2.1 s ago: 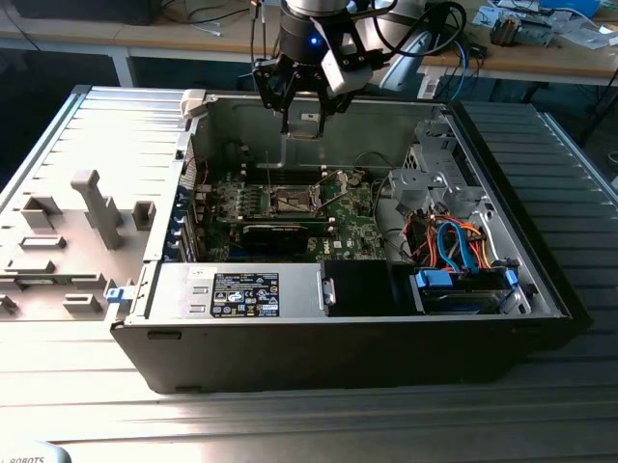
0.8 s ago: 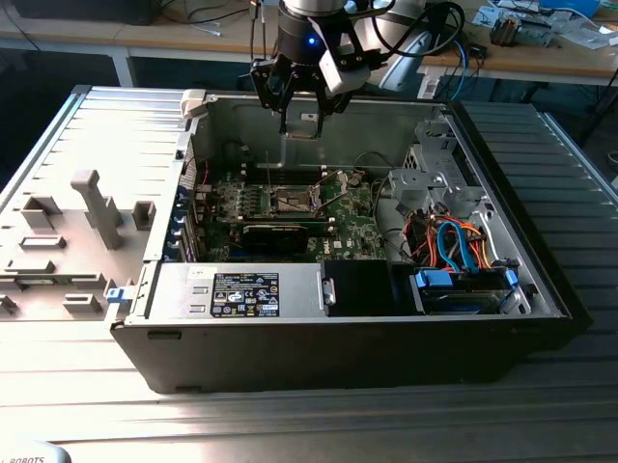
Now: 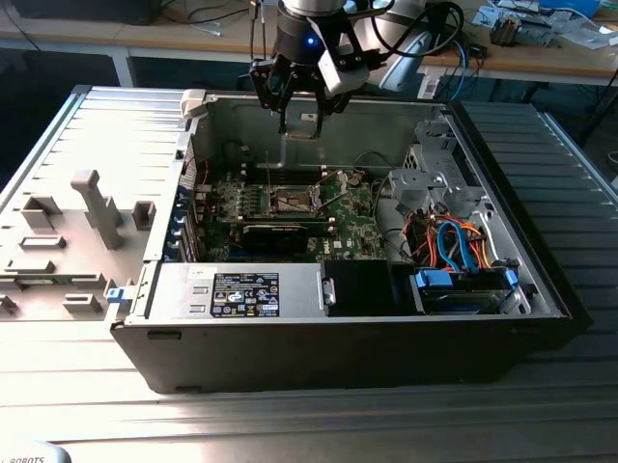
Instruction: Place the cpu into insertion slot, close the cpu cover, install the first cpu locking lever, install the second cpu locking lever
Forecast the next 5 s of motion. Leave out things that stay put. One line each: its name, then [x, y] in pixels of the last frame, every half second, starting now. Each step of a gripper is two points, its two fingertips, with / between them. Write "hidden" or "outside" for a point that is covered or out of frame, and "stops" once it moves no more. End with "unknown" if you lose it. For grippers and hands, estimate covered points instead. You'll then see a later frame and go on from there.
silver CPU chip: [299, 135] [299, 135] [298, 136] [297, 136] [297, 137] [296, 138] [296, 140] [296, 144] [296, 147] stops
gripper: [315, 134]/[285, 132] [315, 134]/[284, 133] [313, 135]/[282, 133] [312, 135]/[282, 133] [312, 136]/[282, 135] [312, 137]/[282, 136] [311, 139]/[282, 137] [311, 143]/[281, 141] [311, 146]/[281, 144] [311, 147]/[281, 146] [310, 151]/[281, 150]

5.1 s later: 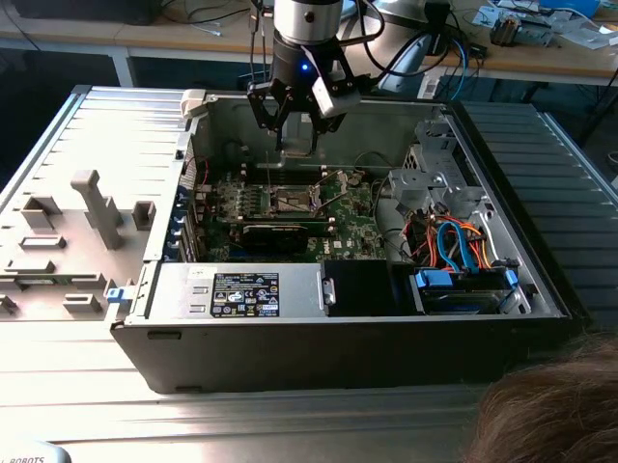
silver CPU chip: [296, 151] [296, 152] [296, 153] [296, 153] [296, 154] [295, 155] [295, 157] [295, 158] [294, 161] [294, 165] [294, 167]
gripper: [310, 151]/[281, 150] [310, 152]/[281, 151] [310, 153]/[281, 152] [310, 153]/[281, 152] [310, 154]/[281, 152] [309, 156]/[280, 155] [309, 159]/[280, 158] [309, 159]/[280, 158] [308, 162]/[280, 161] [308, 164]/[280, 163] [308, 168]/[280, 167]

